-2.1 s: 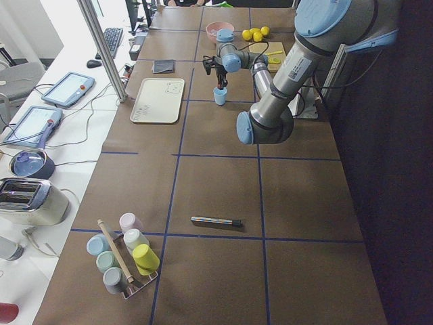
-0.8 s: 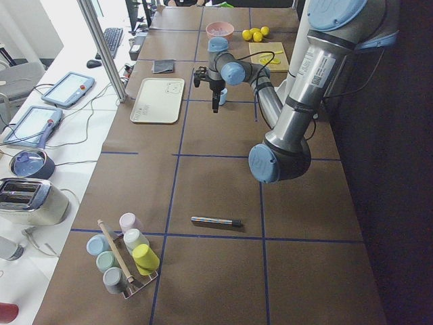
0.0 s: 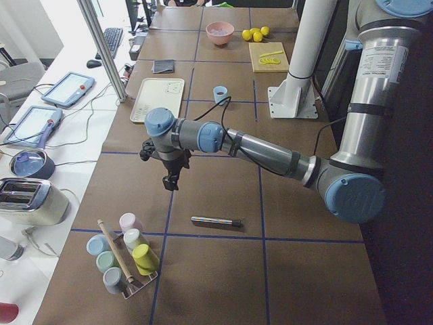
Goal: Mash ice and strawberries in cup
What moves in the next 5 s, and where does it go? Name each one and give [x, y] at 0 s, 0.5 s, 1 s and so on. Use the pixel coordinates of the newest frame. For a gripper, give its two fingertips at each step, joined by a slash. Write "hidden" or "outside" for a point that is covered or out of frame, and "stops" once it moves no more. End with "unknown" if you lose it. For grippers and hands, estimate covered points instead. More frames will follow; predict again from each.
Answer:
steel muddler with black tip: [216, 221] [216, 221] [216, 221] [216, 221] [216, 221] [216, 221] [216, 221] [215, 216] [212, 208] [202, 174] [193, 137]
robot's left gripper: [177, 189]/[187, 170] [181, 218]/[189, 196] [184, 229]/[190, 208] [192, 227]/[198, 208] [197, 229]/[202, 210] [200, 229]/[205, 211] [201, 227]/[204, 214] [200, 221]/[202, 214] [196, 210]/[198, 205] [187, 174]/[190, 169] [177, 125]/[181, 121]

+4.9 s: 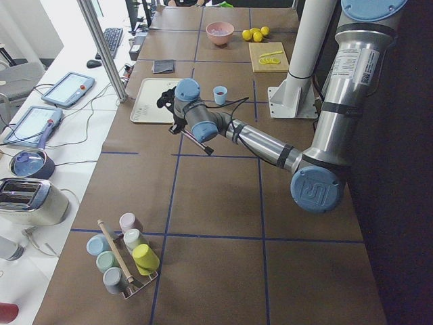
steel muddler with black tip: [194, 139] [192, 121] [191, 103] [204, 85] [214, 74] [217, 74] [218, 78] [219, 81] [219, 82] [219, 83] [216, 77]
robot's left gripper: [178, 132]/[182, 127] [177, 93]/[182, 89] [184, 83]/[190, 81] [195, 63]/[201, 62] [212, 55]/[217, 54] [211, 59]/[216, 58] [213, 65]/[218, 63] [215, 67]/[220, 65] [216, 70]/[221, 68] [214, 68]/[219, 67] [209, 61]/[215, 60]

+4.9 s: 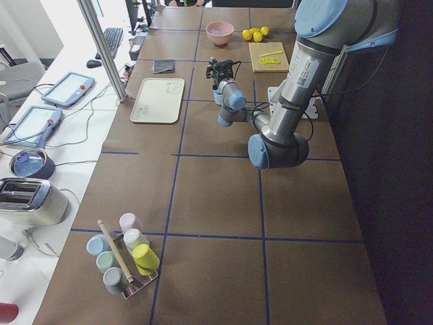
steel muddler with black tip: [216, 79] [216, 68] [214, 63] [208, 73] [199, 98] [196, 127] [200, 155] [208, 180] [212, 199] [211, 210] [210, 219]
robot's left gripper: [210, 63]/[215, 61] [210, 50]/[215, 49] [208, 50]/[213, 49] [201, 59]/[205, 58] [187, 82]/[191, 80] [178, 119]/[182, 116] [181, 155]/[184, 150] [191, 189]/[193, 183] [195, 202]/[196, 197] [192, 218]/[193, 212] [193, 223]/[194, 217]

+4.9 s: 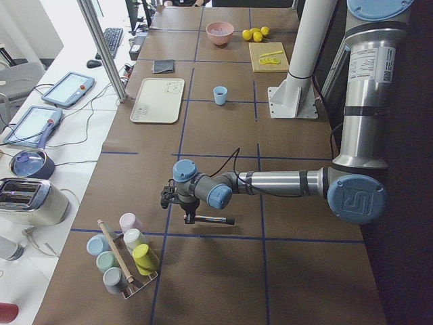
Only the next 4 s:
robot's left gripper: [193, 223]/[194, 217] [194, 222]/[195, 216] [193, 224]/[196, 207] [191, 222]/[196, 203] [176, 241]/[184, 217] [175, 247]/[181, 221] [177, 247]/[184, 220] [181, 249]/[187, 223] [187, 253]/[192, 226]

